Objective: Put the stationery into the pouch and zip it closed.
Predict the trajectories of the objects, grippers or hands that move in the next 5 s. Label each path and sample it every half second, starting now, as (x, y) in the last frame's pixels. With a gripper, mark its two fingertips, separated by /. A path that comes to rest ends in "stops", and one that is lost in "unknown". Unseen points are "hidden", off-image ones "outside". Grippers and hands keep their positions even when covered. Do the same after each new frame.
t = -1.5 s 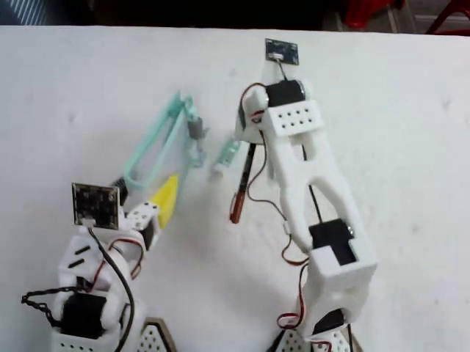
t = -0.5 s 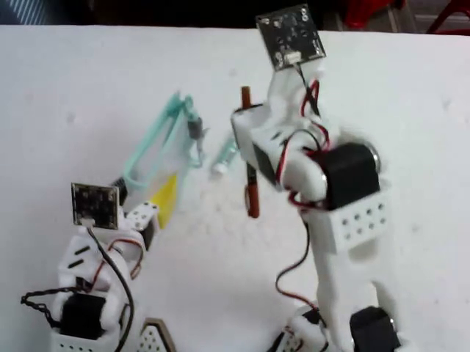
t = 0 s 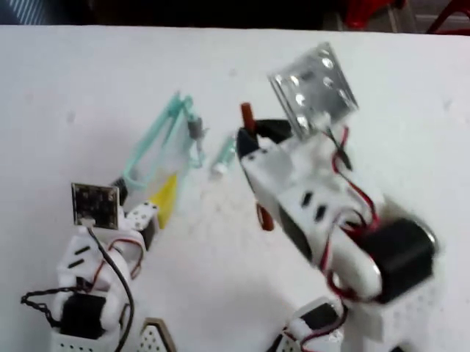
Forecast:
red and black pen: (257, 166) (213, 141) (168, 115) (151, 117) (165, 132) (158, 150) hidden hidden hidden hidden hidden
translucent teal zipper pouch: (160, 153) (165, 154) (170, 155) stops
left gripper: (130, 172)/(176, 173) (136, 175)/(182, 179) (142, 177)/(187, 184) stops
right gripper: (241, 128)/(255, 124) (199, 107)/(216, 100) (156, 87)/(176, 76) (136, 86)/(151, 77) (157, 105)/(171, 100) (148, 127)/(161, 120) (164, 121)/(204, 100) (280, 88)/(325, 82) (272, 120)/(310, 115) (264, 153)/(295, 148) (263, 163)/(290, 158)

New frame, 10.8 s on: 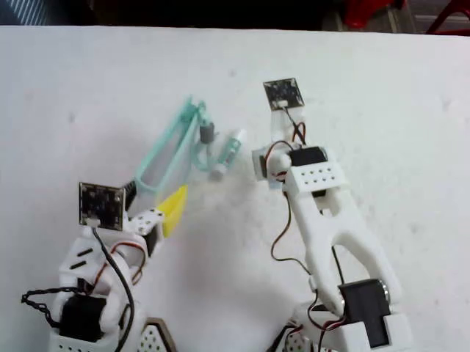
light blue eraser: (275, 168) (275, 161) (275, 154) (275, 147) (230, 144) (186, 141) (157, 139) (150, 141) (154, 142) hidden hidden
right gripper: (267, 164)/(282, 161) (266, 156)/(281, 153) (265, 148)/(281, 145) (264, 140)/(280, 136) (217, 137)/(234, 129) (171, 134)/(189, 122) (140, 133)/(158, 119) (132, 135)/(151, 121) (136, 143)/(159, 126) (163, 136)/(190, 113) (184, 131)/(211, 109)

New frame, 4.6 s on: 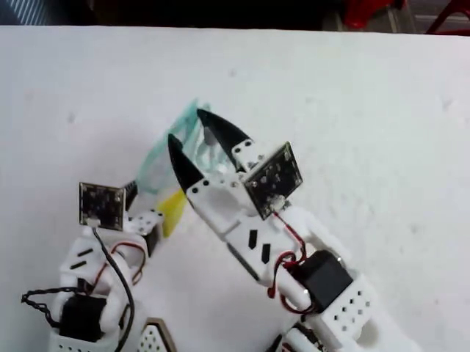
white and green glue stick: (229, 153) (229, 153) hidden (229, 153) (229, 153) (229, 153) (229, 153) (238, 138) (253, 113) (271, 88) (306, 64)
translucent teal zipper pouch: (171, 155) (171, 155) (171, 155) (171, 155) (159, 154) stops
left gripper: (142, 177)/(187, 184) (142, 177)/(187, 184) (142, 177)/(187, 184) (142, 177)/(187, 184) (125, 176)/(172, 176) stops
right gripper: (170, 133)/(198, 109) (187, 130)/(214, 109) (196, 104)/(203, 101) (223, 82)/(231, 81) (226, 103)/(239, 101) (227, 136)/(247, 134) (225, 143)/(242, 143) (233, 128)/(249, 129) (247, 100)/(265, 100) (264, 69)/(285, 69) (295, 28)/(328, 28)

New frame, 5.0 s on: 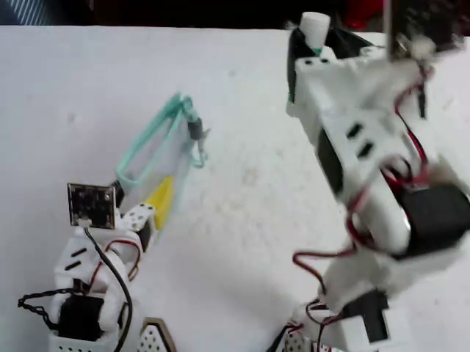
white and green glue stick: (306, 64) (309, 119) (253, 123) (184, 113) (167, 126) (165, 145) (160, 158) (160, 141) (173, 145) (175, 171) (175, 170)
translucent teal zipper pouch: (158, 155) (162, 155) (167, 155) (172, 156) (176, 159) (178, 163) (180, 165) (178, 161) (185, 166) (179, 163) (181, 163)
left gripper: (125, 175)/(172, 176) (129, 174)/(176, 177) (135, 175)/(181, 180) (142, 176)/(187, 184) (146, 176)/(189, 186) (148, 176)/(191, 188) (149, 176)/(192, 189) (149, 176)/(192, 189) (153, 175)/(195, 191) (145, 176)/(189, 185) (145, 176)/(189, 184)
right gripper: (295, 28)/(328, 28) (299, 82)/(333, 77) (239, 92)/(270, 82) (162, 92)/(190, 77) (144, 111)/(170, 93) (141, 135)/(164, 115) (134, 146)/(155, 125) (136, 130)/(156, 112) (152, 137)/(173, 120) (165, 147)/(203, 114) (198, 123)/(241, 93)

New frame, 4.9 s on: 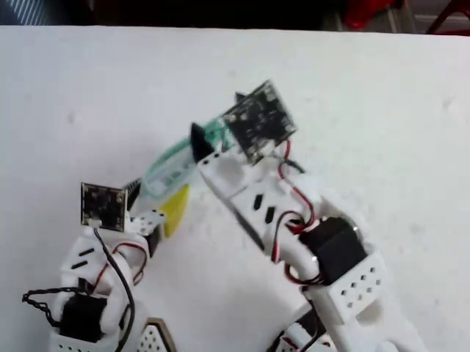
translucent teal zipper pouch: (181, 163) (181, 163) (181, 163) (181, 163) (178, 161) (178, 161) (177, 162) (178, 158) (186, 143) (191, 161) (174, 167)
left gripper: (145, 176)/(189, 184) (145, 176)/(189, 184) (145, 176)/(189, 184) (145, 176)/(189, 184) (145, 176)/(184, 183) (144, 176)/(184, 183) (141, 177)/(181, 183) (141, 178)/(183, 183) (140, 180)/(192, 184) (131, 177)/(181, 185) (129, 174)/(180, 182)
right gripper: (193, 122)/(236, 92) (215, 123)/(261, 96) (216, 135)/(247, 110) (216, 146)/(234, 127) (211, 154)/(234, 131) (192, 148)/(233, 118) (165, 159)/(203, 142) (157, 158)/(185, 149) (187, 125)/(198, 119) (203, 141)/(210, 132) (174, 155)/(180, 144)

